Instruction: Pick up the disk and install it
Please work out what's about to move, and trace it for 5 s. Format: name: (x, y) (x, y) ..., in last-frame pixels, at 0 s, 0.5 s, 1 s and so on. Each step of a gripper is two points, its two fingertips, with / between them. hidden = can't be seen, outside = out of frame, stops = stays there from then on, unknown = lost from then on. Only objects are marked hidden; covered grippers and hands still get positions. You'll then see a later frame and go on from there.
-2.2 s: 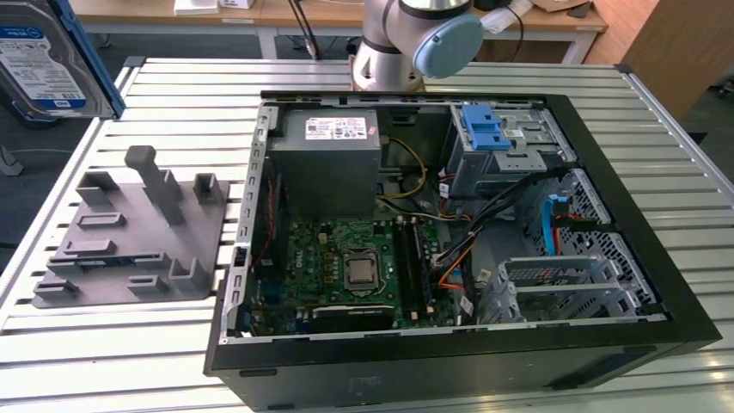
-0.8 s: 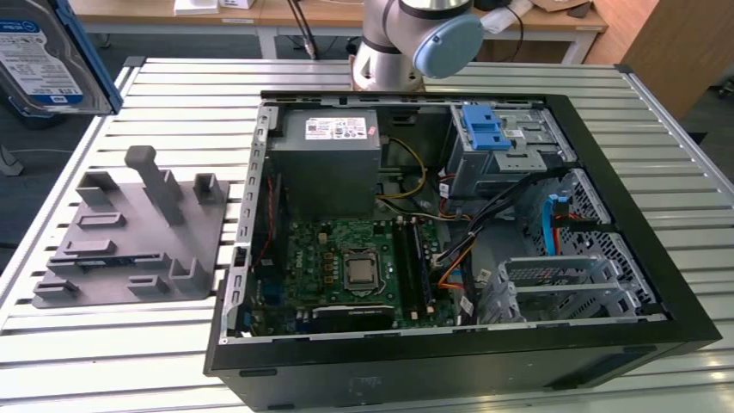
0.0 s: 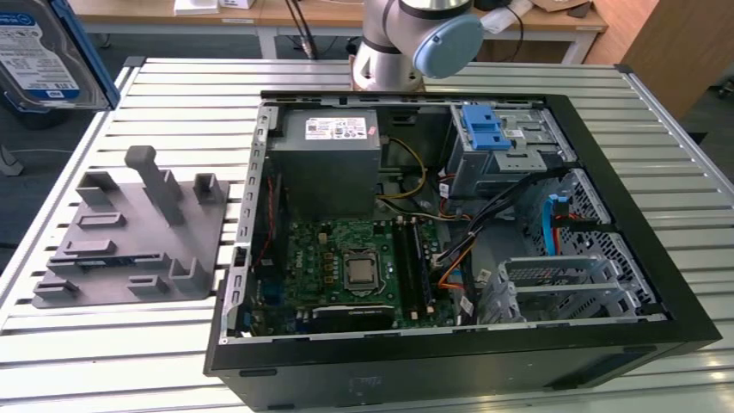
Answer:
hard disk in blue caddy: (34, 40) (33, 38) (32, 36) (31, 34) (30, 33) (31, 32) (33, 33) (34, 33) (34, 30) (33, 27) (32, 24)

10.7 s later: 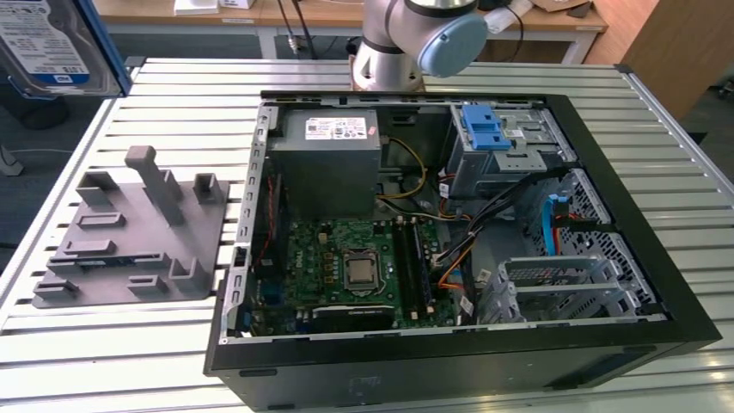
hard disk in blue caddy: (44, 24) (48, 24) (53, 25) (58, 25) (60, 29) (63, 33) (76, 34) (88, 34) (97, 34) (105, 34) (118, 34)
gripper: outside outside outside outside outside outside outside outside outside/(20, 0) outside/(29, 0) outside/(40, 1)

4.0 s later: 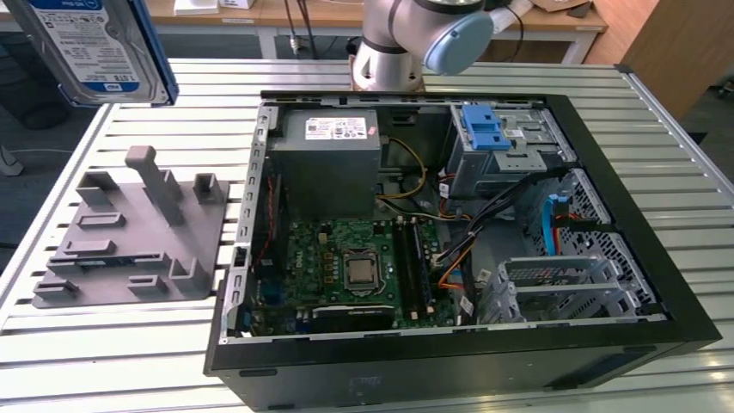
hard disk in blue caddy: (97, 34) (105, 34) (118, 34) (140, 34) (161, 34) (183, 34) (206, 34) (230, 35) (253, 36) (275, 37) (295, 38)
gripper: outside/(20, 0) outside/(29, 0) outside/(40, 1) outside/(68, 1) outside/(96, 1) outside/(124, 2) outside/(151, 2) outside/(178, 4) outside/(205, 6) outside/(230, 8) outside/(250, 10)

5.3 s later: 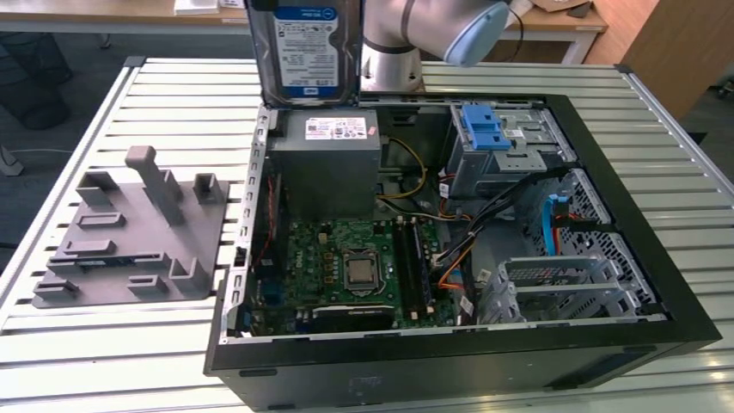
hard disk in blue caddy: (307, 39) (323, 41) (338, 43) (341, 54) (349, 64) (369, 67) (387, 70) (399, 72) (402, 75) (404, 89) (408, 105)
gripper: outside/(264, 10) outside/(290, 12) (303, 2)/(302, 15) (303, 12)/(302, 27) (306, 24)/(305, 39) (330, 27)/(330, 42) (351, 31)/(352, 46) (362, 34)/(364, 49) (362, 35)/(364, 50) (364, 48)/(365, 65) (365, 66)/(367, 84)

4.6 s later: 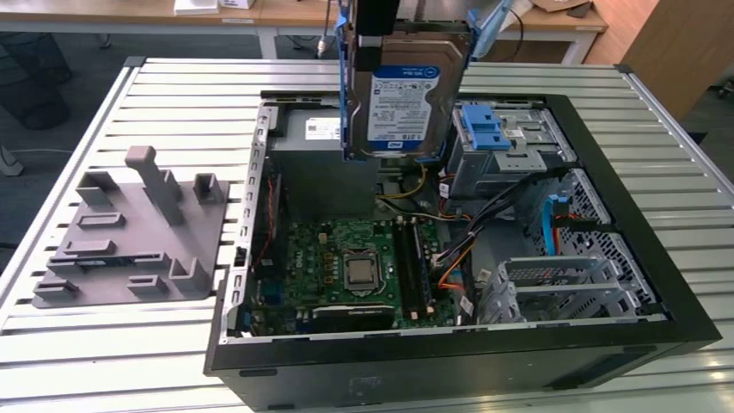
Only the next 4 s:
hard disk in blue caddy: (405, 92) (408, 108) (412, 124) (415, 136) (425, 144) (439, 149) (452, 162) (466, 174) (479, 187)
gripper: (364, 52)/(366, 69) (366, 69)/(368, 88) (367, 84)/(369, 104) (369, 97)/(371, 118) (372, 108)/(374, 131) (393, 111)/(397, 133) (406, 120)/(411, 143) (410, 141)/(415, 167) (424, 153)/(431, 180)

